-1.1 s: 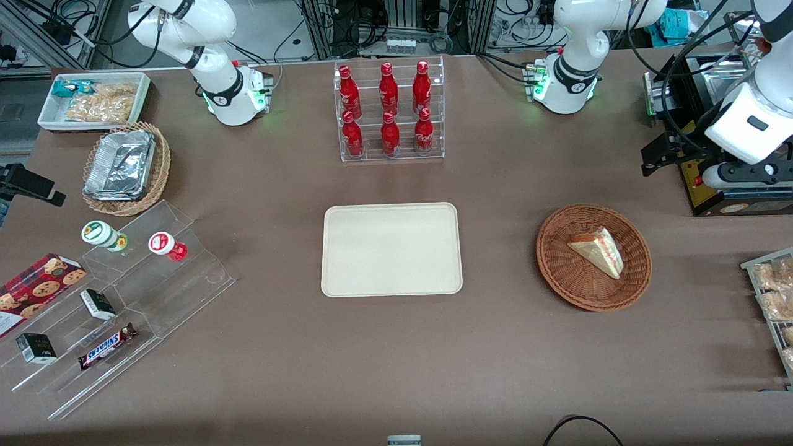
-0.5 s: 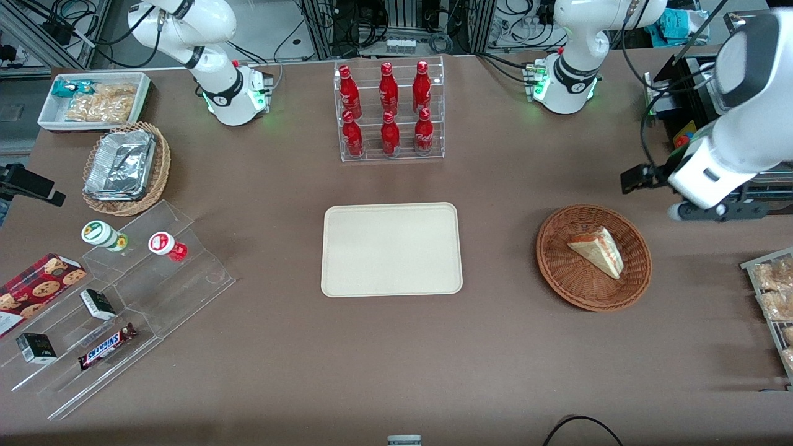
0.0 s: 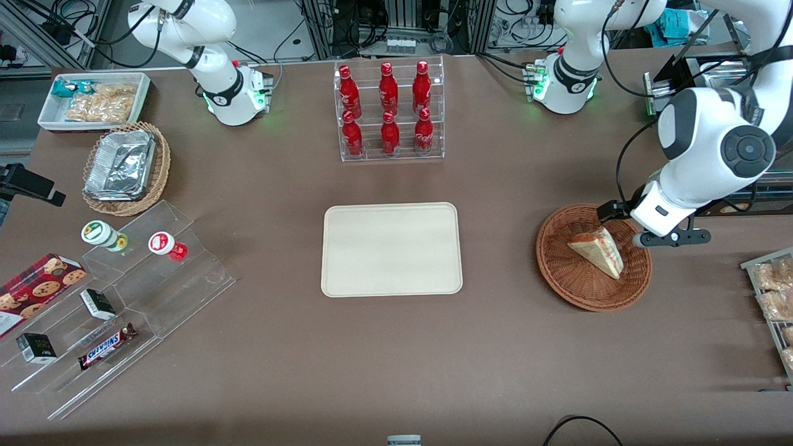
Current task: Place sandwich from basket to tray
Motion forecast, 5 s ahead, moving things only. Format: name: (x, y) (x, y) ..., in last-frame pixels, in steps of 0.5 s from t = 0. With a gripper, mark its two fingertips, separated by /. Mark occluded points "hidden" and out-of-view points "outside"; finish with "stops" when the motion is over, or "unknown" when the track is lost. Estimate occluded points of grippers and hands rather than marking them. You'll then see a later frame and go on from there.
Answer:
triangular sandwich: (598, 251) (598, 251) (598, 251) (599, 251) (593, 248) (539, 243) (460, 252) (410, 250) (392, 249) stops
gripper: (604, 220)/(642, 218) (603, 235)/(631, 216) (600, 255)/(611, 227) (595, 251)/(600, 234) (599, 239)/(601, 234) (541, 231)/(546, 229) (460, 237)/(466, 236) (406, 234)/(411, 232) (390, 233)/(395, 232) (378, 240)/(400, 234) (392, 224)/(427, 211)

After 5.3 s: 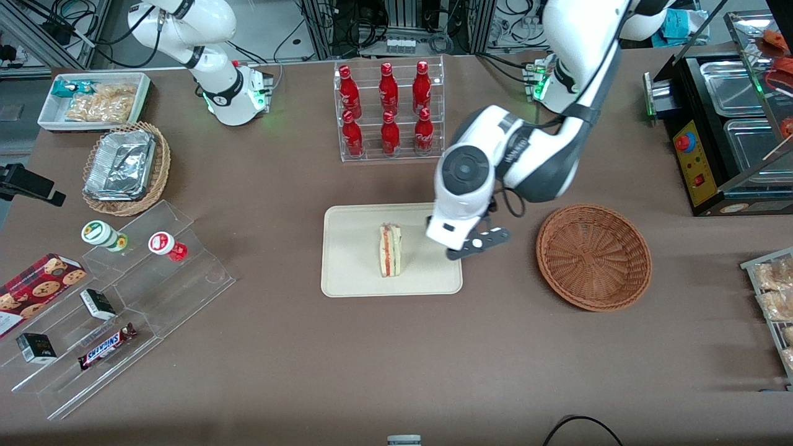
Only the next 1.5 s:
gripper: (442, 229)/(478, 216) (515, 220)/(554, 210) (573, 195)/(616, 186) (640, 172)/(688, 173)

